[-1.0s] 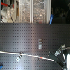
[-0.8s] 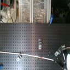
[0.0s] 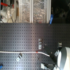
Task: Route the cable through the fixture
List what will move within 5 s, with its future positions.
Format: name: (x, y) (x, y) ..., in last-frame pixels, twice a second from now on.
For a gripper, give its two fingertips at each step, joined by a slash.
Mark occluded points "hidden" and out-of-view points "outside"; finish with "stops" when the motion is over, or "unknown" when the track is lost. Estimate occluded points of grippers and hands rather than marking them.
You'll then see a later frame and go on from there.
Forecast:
white cable with red mark: (25, 52) (28, 53) (29, 51) (28, 50) (27, 50) (26, 50) (25, 49) (25, 49) (25, 49) (25, 49) (25, 49)
robot's right gripper: (54, 60)/(54, 59) (58, 57)/(58, 57) (58, 51)/(59, 50) (57, 49)/(57, 48) (57, 49)/(57, 48) (56, 50)/(56, 50) (55, 50)/(55, 50) (55, 50)/(55, 49) (55, 49)/(55, 48) (55, 49)/(55, 48) (51, 51)/(51, 50)

